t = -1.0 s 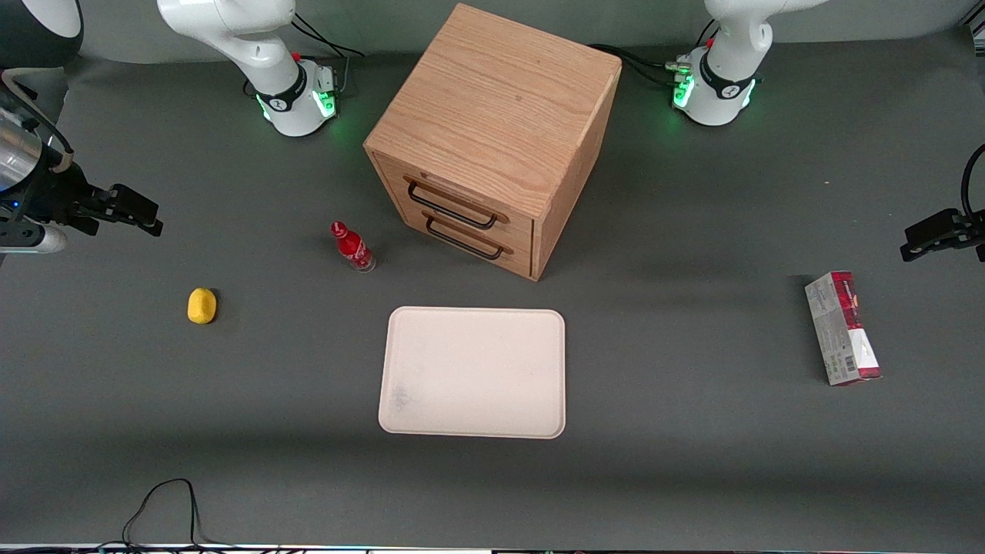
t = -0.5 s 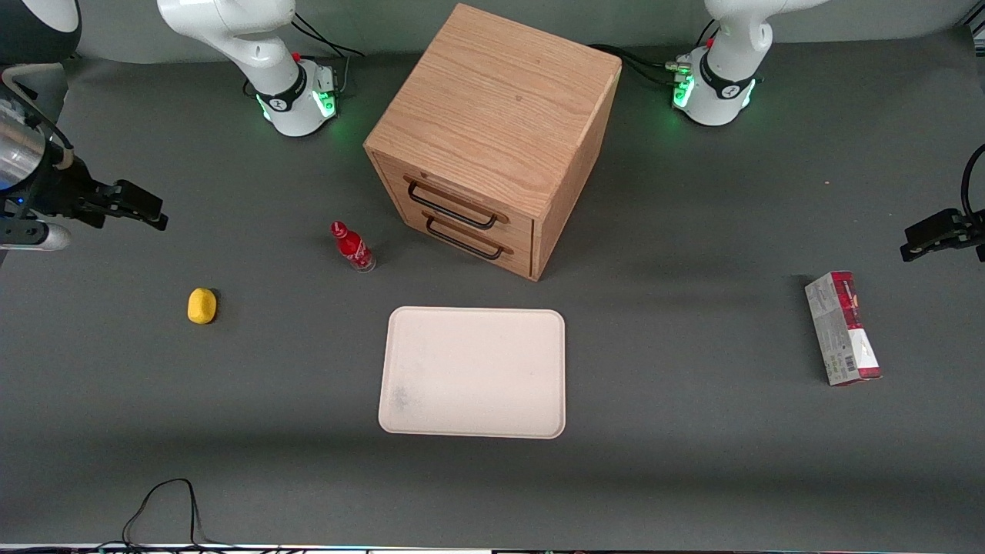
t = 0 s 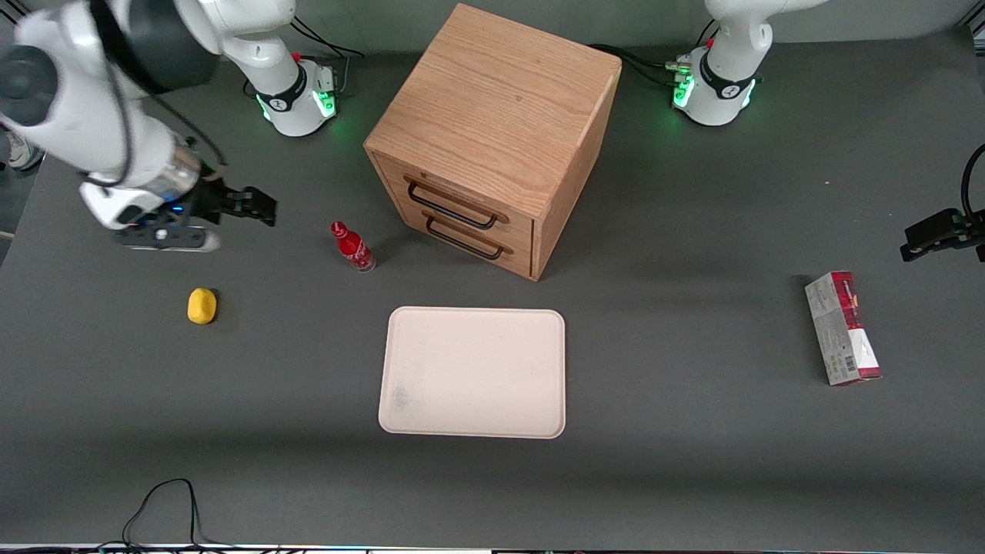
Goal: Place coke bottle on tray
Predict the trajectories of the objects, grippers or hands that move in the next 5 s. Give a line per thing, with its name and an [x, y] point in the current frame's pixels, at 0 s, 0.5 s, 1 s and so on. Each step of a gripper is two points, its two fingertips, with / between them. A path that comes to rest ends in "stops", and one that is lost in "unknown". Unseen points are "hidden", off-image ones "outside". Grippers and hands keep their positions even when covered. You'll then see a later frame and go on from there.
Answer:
red coke bottle: [354, 248] [354, 248] [354, 248] [354, 248] [354, 248] [350, 254] [320, 277] [339, 329] [375, 373] [394, 389] [396, 391]
gripper: [221, 219]/[272, 221] [292, 225]/[336, 227] [310, 237]/[351, 238] [322, 236]/[361, 237] [337, 238]/[351, 239] [331, 242]/[346, 243] [292, 262]/[310, 262] [300, 319]/[319, 318] [360, 374]/[377, 372] [379, 386]/[397, 383] [355, 390]/[404, 383]

